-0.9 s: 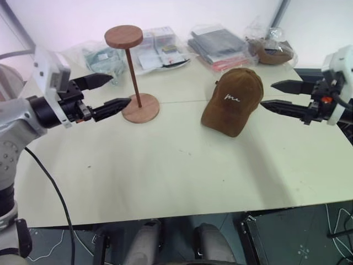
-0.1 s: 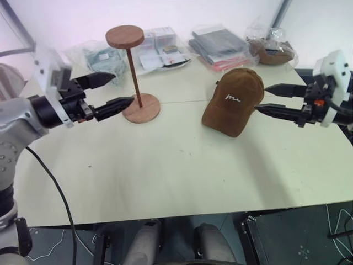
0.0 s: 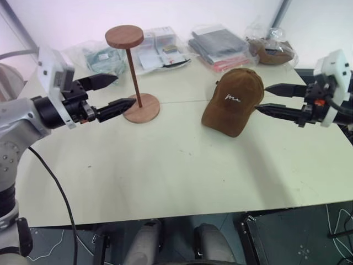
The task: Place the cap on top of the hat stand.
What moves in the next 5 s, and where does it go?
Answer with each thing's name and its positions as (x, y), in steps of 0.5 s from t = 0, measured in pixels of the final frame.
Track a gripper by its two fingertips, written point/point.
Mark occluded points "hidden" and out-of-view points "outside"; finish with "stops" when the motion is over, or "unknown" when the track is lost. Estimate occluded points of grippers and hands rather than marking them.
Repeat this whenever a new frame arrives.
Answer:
brown baseball cap: (233, 102) (233, 102) (233, 102) (233, 101) (234, 101) (235, 101) (229, 102) (232, 81) (229, 17) (170, 8) (131, 15)
left gripper: (118, 77)/(137, 100) (122, 80)/(140, 102) (125, 84)/(144, 105) (124, 83)/(142, 105) (123, 83)/(142, 105) (123, 82)/(142, 104) (123, 81)/(142, 103) (126, 79)/(146, 102) (130, 78)/(148, 99) (88, 74)/(112, 91) (60, 70)/(89, 85)
right gripper: (264, 89)/(254, 107) (250, 105)/(239, 121) (235, 121)/(223, 135) (223, 131)/(214, 142) (231, 128)/(224, 138) (239, 126)/(233, 133) (245, 124)/(244, 127) (252, 102)/(250, 105) (257, 47)/(256, 51) (198, 33)/(198, 38) (160, 38)/(161, 43)

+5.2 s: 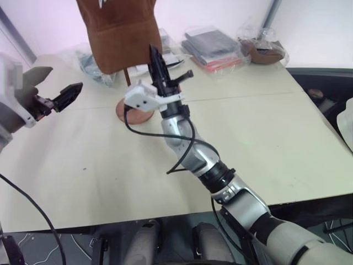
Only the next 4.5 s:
brown baseball cap: (121, 22) (130, 41) (109, 50) (112, 62) (120, 65) (124, 71) stops
left gripper: (53, 68)/(83, 83) (45, 68)/(76, 82) (43, 70)/(74, 84) (44, 71)/(76, 85) (46, 69)/(77, 83) (46, 70)/(78, 84) (50, 70)/(81, 84) (50, 67)/(81, 81) stops
right gripper: (151, 44)/(151, 49) (153, 69)/(153, 73) (136, 79)/(136, 83) (138, 91)/(138, 95) (142, 88)/(142, 93) (142, 96)/(132, 116) (152, 94)/(141, 115) (147, 93)/(138, 115) (146, 104)/(137, 125) (158, 96)/(149, 120)

